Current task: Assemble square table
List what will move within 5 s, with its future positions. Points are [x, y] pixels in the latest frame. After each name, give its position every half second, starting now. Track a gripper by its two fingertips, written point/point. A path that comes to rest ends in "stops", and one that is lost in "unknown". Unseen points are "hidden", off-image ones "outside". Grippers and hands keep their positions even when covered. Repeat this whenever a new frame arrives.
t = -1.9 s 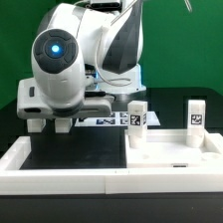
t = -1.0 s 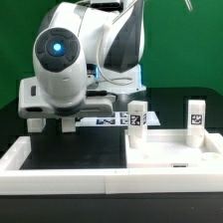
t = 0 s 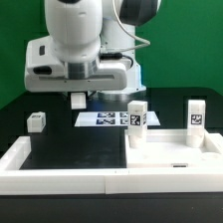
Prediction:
white table leg: [79, 100] [86, 98] [88, 98] [88, 100] [79, 97] [95, 99] [114, 95] [139, 94] [176, 97] [187, 107] [205, 115]
gripper: [70, 99]/[84, 98] [80, 97]/[94, 97] [77, 100]/[92, 99] [81, 97]/[96, 97] [71, 93]/[87, 96] [87, 95]/[104, 97] [117, 89]/[135, 89] [118, 91]/[136, 90] [166, 95]/[185, 94] [168, 99]/[186, 98] [194, 112]/[212, 112]

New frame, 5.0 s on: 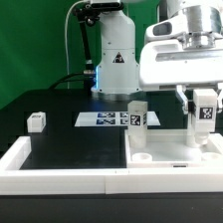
white table leg: [205, 115] [207, 118] [213, 122] [212, 128] [214, 130] [212, 131] [212, 132] [212, 134] stops
gripper: [194, 112]/[212, 112] [198, 114]/[216, 113] [203, 121]/[221, 120] [201, 124]/[219, 124] [205, 128]/outside [202, 129]/[220, 129] [203, 131]/[221, 131] [194, 131]/outside [191, 131]/outside [181, 107]/outside [185, 112]/outside

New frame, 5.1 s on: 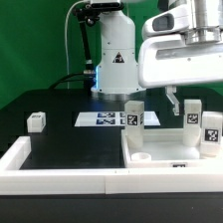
white table leg: [211, 134] [211, 134] [210, 135] [207, 135] [207, 135] [207, 134] [211, 134] stops
gripper: [185, 114]/outside [183, 119]/outside [185, 124]/outside [196, 124]/[214, 123] [195, 124]/[214, 123] [203, 123]/[221, 125] [213, 122]/outside [210, 120]/outside [196, 121]/outside [189, 124]/outside [189, 125]/outside

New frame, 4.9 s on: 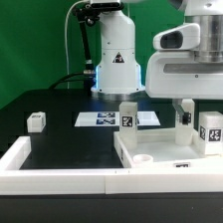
white square tabletop with two attached legs: [169, 149] [169, 149] [168, 148] [168, 148] [175, 148] stops
gripper: [189, 125]/outside [191, 126]/outside [201, 126]/[221, 125] [202, 125]/[221, 126] [207, 125]/outside [210, 125]/[221, 129] [211, 125]/[220, 129] [199, 123]/outside [195, 125]/outside [192, 127]/outside [191, 128]/outside

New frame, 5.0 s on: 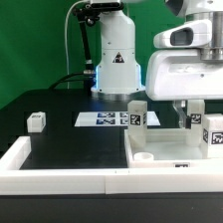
gripper: [191, 128]/outside [202, 128]/[220, 127] [201, 127]/[220, 128] [206, 126]/outside [208, 126]/[221, 129] [208, 126]/[220, 130] [200, 126]/outside [197, 128]/outside [197, 128]/outside [198, 129]/outside [209, 129]/outside

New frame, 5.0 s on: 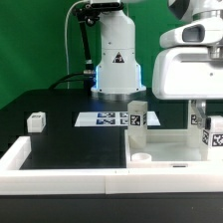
gripper: [209, 129]/outside [209, 128]/outside [208, 128]/outside [206, 127]/[221, 129] [207, 126]/[219, 129] [199, 126]/outside [196, 127]/outside [192, 127]/outside [197, 126]/outside [199, 126]/outside [210, 126]/outside

